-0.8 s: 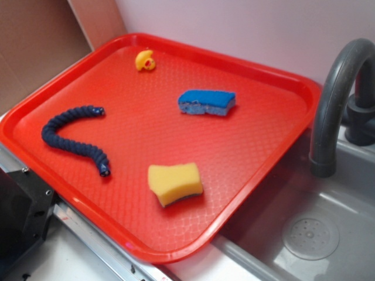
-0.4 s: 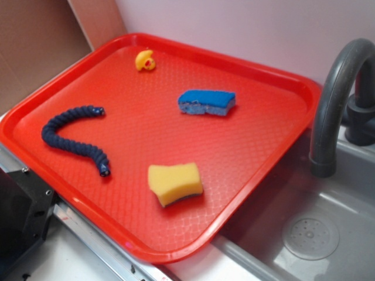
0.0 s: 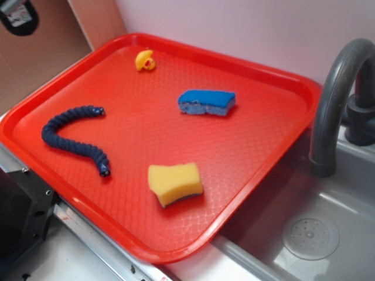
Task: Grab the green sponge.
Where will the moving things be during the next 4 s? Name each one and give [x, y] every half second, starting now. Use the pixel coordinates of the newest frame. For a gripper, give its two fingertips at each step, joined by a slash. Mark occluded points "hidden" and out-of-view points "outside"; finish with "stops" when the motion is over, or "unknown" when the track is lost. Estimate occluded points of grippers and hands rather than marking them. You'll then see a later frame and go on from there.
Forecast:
yellow sponge with dark green scouring pad: [176, 184] [176, 184] [176, 184] [176, 184] [175, 184] [172, 183] [170, 178] [161, 128] [156, 98]
black robot gripper: [25, 33]/[30, 0] [103, 76]/[104, 27] [155, 140]/[154, 83] [171, 189]/[166, 130] [173, 216]/[167, 156] [171, 221]/[166, 167] [171, 212]/[165, 170] [165, 158]/[158, 122] [162, 125]/[154, 94]

